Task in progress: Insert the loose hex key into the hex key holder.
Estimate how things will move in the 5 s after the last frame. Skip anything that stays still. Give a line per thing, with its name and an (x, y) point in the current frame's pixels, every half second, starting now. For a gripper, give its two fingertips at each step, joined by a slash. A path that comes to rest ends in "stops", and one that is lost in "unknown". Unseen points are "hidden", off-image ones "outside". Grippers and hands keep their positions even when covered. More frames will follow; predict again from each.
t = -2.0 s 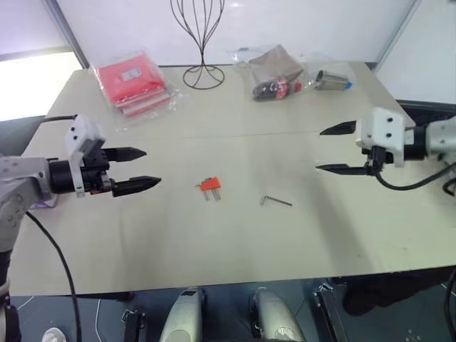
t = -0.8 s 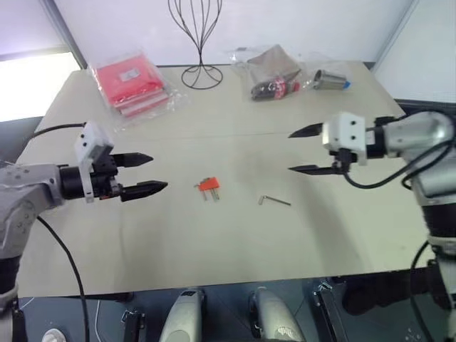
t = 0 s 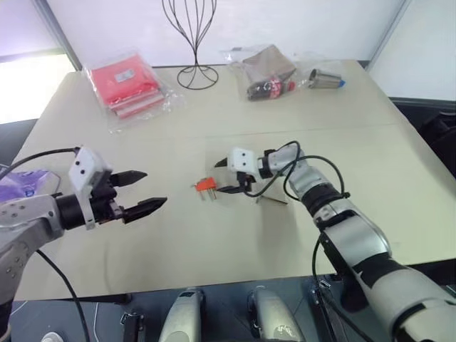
orange hex key holder: (208, 185) (208, 185) (204, 185) (203, 186) (202, 186) (216, 150) (207, 139) (208, 138) (209, 138) stops
left gripper: (147, 175)/(167, 199) (147, 172)/(167, 197) (147, 172)/(168, 196) (147, 172)/(169, 196) (146, 170)/(167, 194) (166, 150)/(184, 172) (201, 130)/(214, 151) (206, 127)/(218, 147) (205, 124)/(216, 140) (209, 131)/(214, 136) (210, 132)/(215, 136)
right gripper: (214, 167)/(215, 190) (212, 167)/(213, 191) (211, 171)/(211, 191) (209, 176)/(209, 190) (208, 179)/(207, 190) (222, 141)/(223, 155) (214, 129)/(217, 145) (214, 128)/(217, 145) (215, 128)/(218, 144) (217, 126)/(219, 143) (217, 117)/(218, 146)

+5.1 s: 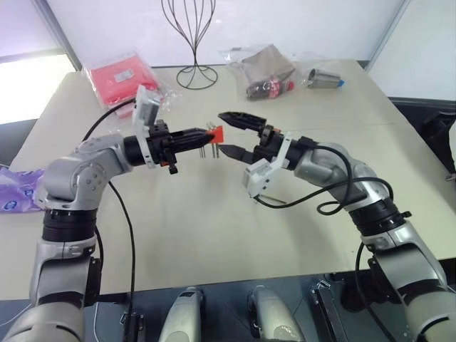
orange hex key holder: (212, 136) (208, 136) (207, 144) (204, 148) (202, 147) (205, 144) (210, 140) (214, 131) (214, 125) (213, 123) (212, 121)
metal hex key: (273, 200) (273, 200) (273, 200) (272, 200) hidden hidden (235, 87) (218, 92) (221, 94) (222, 92) (222, 90)
left gripper: (210, 132)/(215, 136) (207, 132)/(212, 137) (206, 140)/(211, 145) (204, 143)/(209, 149) (202, 143)/(207, 148) (205, 140)/(209, 145) (209, 135)/(214, 140) (212, 127)/(217, 133) (212, 120)/(217, 125) (211, 118)/(217, 124) (210, 117)/(216, 122)
right gripper: (217, 115)/(218, 146) (266, 117)/(260, 154) (266, 164)/(262, 195) (268, 180)/(261, 203) (265, 183)/(261, 193) (252, 140)/(250, 143) (234, 65)/(231, 68) (216, 69)/(212, 72) (218, 71)/(215, 74) (219, 69)/(216, 72) (220, 68)/(217, 71)

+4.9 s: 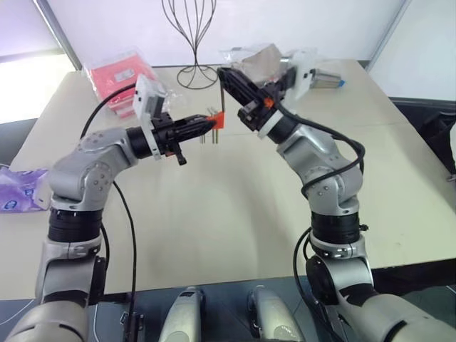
orange hex key holder: (212, 122) (213, 121) (214, 121) (214, 120) (213, 115) (213, 115) (214, 113) (212, 109) (224, 116) (253, 146) (273, 185)
metal hex key: (222, 90) (221, 89) (219, 88) (220, 86) (220, 86) (220, 86) (222, 81) (222, 91) (232, 118) (261, 149) (280, 187)
left gripper: (210, 117)/(216, 123) (211, 116)/(216, 122) (211, 116)/(217, 121) (212, 115)/(218, 120) (211, 110)/(217, 115) (211, 110)/(217, 115) (211, 107)/(217, 113) (210, 103)/(216, 108) (221, 110)/(227, 115) (251, 141)/(256, 145) (271, 178)/(278, 182)
right gripper: (220, 68)/(217, 71) (219, 67)/(215, 70) (217, 66)/(214, 69) (217, 64)/(214, 67) (217, 64)/(214, 67) (217, 65)/(214, 68) (220, 59)/(218, 62) (231, 58)/(215, 68) (265, 79)/(235, 99) (306, 115)/(279, 143) (316, 137)/(291, 173)

